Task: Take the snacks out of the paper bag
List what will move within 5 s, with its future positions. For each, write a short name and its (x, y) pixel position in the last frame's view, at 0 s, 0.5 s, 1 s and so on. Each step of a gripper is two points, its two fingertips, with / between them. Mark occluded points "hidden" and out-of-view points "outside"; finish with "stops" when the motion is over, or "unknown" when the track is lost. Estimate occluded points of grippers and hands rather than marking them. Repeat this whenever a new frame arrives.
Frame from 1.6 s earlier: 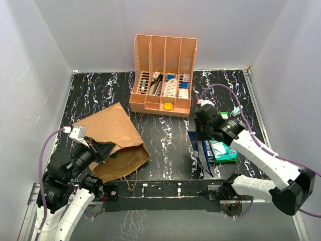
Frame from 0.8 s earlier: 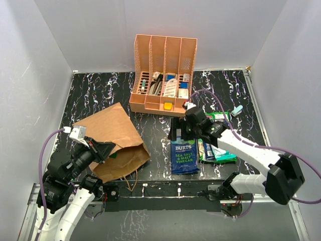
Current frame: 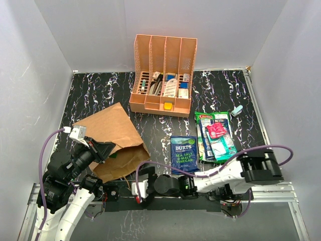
brown paper bag: (113, 141) (113, 141) (113, 140) (112, 136) (113, 134) (112, 138) stops
green and yellow Fox's candy bag: (111, 149) hidden hidden hidden hidden (114, 160) (134, 166) (158, 165) (174, 156) (180, 153) (183, 152)
robot's right gripper: (137, 192)/(137, 171) (120, 169)/(118, 160) (115, 161)/(111, 153) (108, 151)/(105, 143) (110, 139)/(110, 138) (112, 155)/(112, 154) (130, 170)/(130, 169) (172, 152)/(173, 151) (178, 145)/(179, 144) (186, 137)/(187, 137) (188, 139)/(189, 139)

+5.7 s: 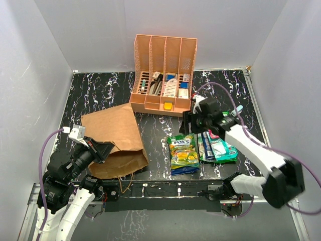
robot's left gripper: (113, 142)/(114, 142) (113, 142)/(114, 142) (113, 142)/(114, 142) (113, 142)/(113, 142) (114, 143)/(115, 144) (116, 145)/(116, 145) (118, 147)/(118, 148) (115, 146)/(115, 147) (112, 144)/(112, 144) (112, 143)/(113, 143) (111, 129)/(112, 129)
robot's right gripper: (180, 131)/(191, 129) (168, 157)/(178, 154) (129, 190)/(130, 176) (120, 156)/(120, 148) (122, 138)/(122, 130) (119, 128)/(120, 119) (114, 120)/(114, 113) (116, 119)/(116, 119) (121, 141)/(121, 140) (130, 161)/(130, 160) (162, 155)/(163, 155)

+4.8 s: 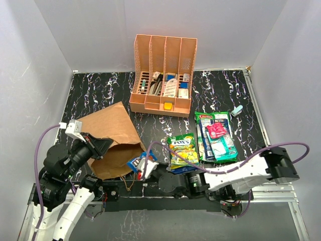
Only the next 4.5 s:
brown paper bag: (112, 140) (119, 142) (132, 141) (129, 140) (120, 140) (115, 139) stops
small blue candy packet: (141, 161) (173, 143) (178, 137) (179, 139) (182, 144) (185, 147) stops
robot's left gripper: (112, 139)/(112, 139) (113, 117)/(113, 117) (111, 103)/(111, 102) (94, 123)/(94, 123) (88, 124)/(93, 121) (80, 124)/(94, 118) (77, 125)/(93, 118) (76, 124)/(92, 118) (56, 109)/(78, 110) (31, 95)/(57, 100)
robot's right gripper: (145, 159)/(145, 158) (179, 147)/(180, 146) (182, 140)/(183, 140) (183, 136)/(184, 136) (186, 147)/(187, 147) (190, 149)/(191, 149) (185, 150)/(193, 149) (177, 139)/(195, 136) (182, 102)/(203, 101) (253, 93)/(266, 89)

